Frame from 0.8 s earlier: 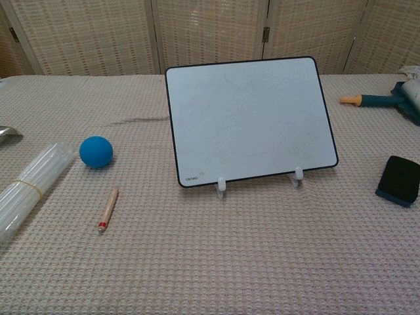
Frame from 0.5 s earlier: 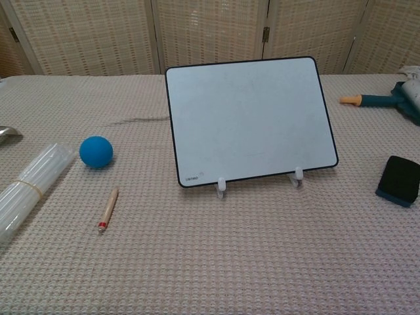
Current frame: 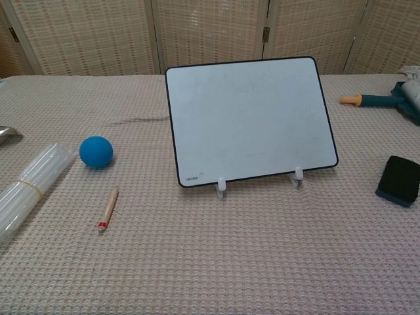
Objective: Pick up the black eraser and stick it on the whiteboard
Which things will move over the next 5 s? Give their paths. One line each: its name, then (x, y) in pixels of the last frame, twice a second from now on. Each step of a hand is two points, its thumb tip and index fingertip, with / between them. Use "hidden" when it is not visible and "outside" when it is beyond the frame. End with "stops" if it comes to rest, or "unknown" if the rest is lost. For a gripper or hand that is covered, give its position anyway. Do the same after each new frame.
black eraser: (400, 181) (400, 181) (400, 181) (400, 181) (400, 183) (386, 151) (326, 135) (277, 122) (266, 113) stops
five-fingered robot hand: outside outside (419, 190)/(392, 159) (419, 194)/(382, 163) (416, 197)/(385, 172) (403, 168)/(372, 135) (340, 154)/(316, 117) (287, 140)/(269, 102) (277, 131)/(256, 81) (290, 136)/(265, 64) outside

